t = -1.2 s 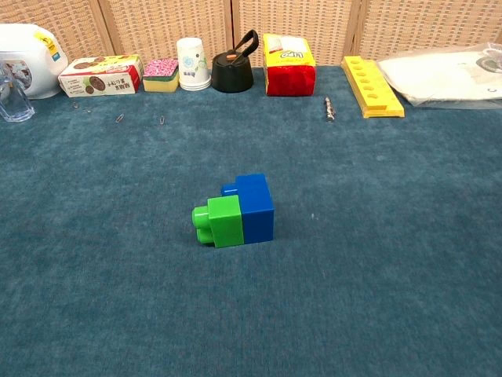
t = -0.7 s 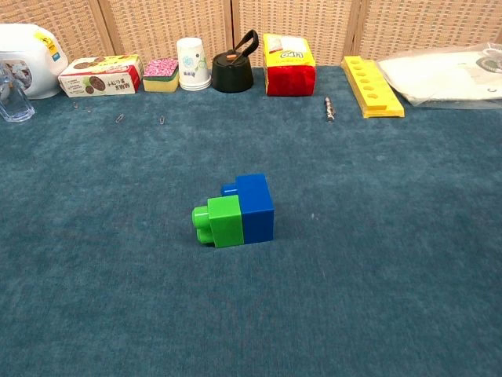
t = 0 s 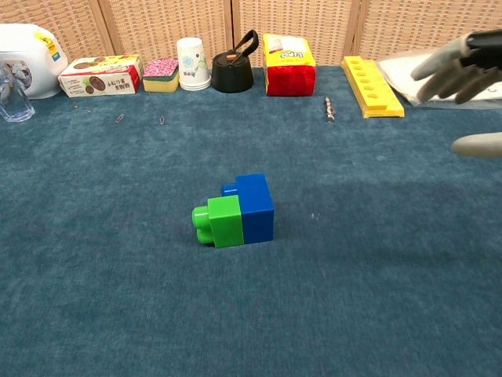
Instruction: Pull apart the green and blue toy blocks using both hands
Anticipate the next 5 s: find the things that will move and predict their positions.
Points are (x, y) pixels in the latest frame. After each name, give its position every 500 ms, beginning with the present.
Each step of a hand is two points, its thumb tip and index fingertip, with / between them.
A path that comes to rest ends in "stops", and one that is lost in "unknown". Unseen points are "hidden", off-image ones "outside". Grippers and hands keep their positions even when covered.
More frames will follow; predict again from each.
green toy block: (220, 222) (220, 222) (220, 222) (220, 222) (218, 222) (216, 221) (224, 209) (241, 166) (245, 129) (236, 115) (230, 110)
blue toy block: (250, 208) (250, 208) (250, 208) (250, 208) (249, 209) (248, 210) (256, 196) (278, 168) (282, 147) (273, 137) (267, 132)
left robot hand: outside outside outside outside outside outside outside outside (25, 119)/(86, 20) (127, 132)/(195, 39) (181, 141)/(252, 54)
right robot hand: (453, 147)/(413, 76) (325, 191)/(296, 118) (294, 215)/(267, 144) (280, 230)/(257, 162) (265, 231)/(253, 171) (249, 229)/(249, 178) (260, 216)/(256, 163) (282, 180)/(284, 132) (288, 148)/(294, 112) (281, 134)/(287, 104) (275, 129)/(283, 100)

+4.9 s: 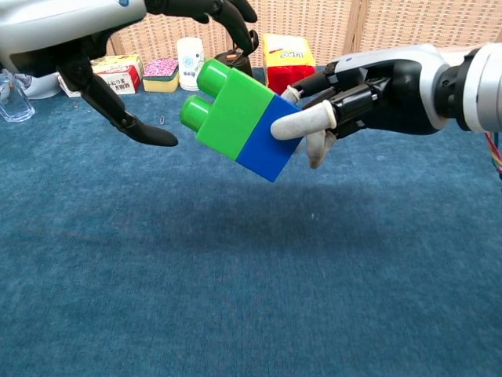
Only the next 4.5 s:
green toy block: (228, 111) (235, 105) (229, 108) (143, 101) (64, 124) (73, 145) (118, 166) (122, 167) (123, 162) (123, 162)
blue toy block: (266, 133) (271, 129) (278, 130) (295, 127) (315, 151) (326, 178) (310, 181) stops
left robot hand: (176, 141)/(249, 52) (204, 140)/(261, 64) (201, 142)/(249, 76) (115, 132)/(161, 66) (39, 152)/(81, 97) (50, 170)/(89, 120) (100, 183)/(144, 129) (53, 163)/(104, 75) outside outside
right robot hand: (274, 130)/(282, 101) (279, 126)/(287, 97) (285, 121)/(293, 96) (302, 123)/(309, 96) (320, 159)/(322, 117) (338, 188)/(328, 134) (351, 160)/(327, 95) (397, 123)/(380, 60) outside outside

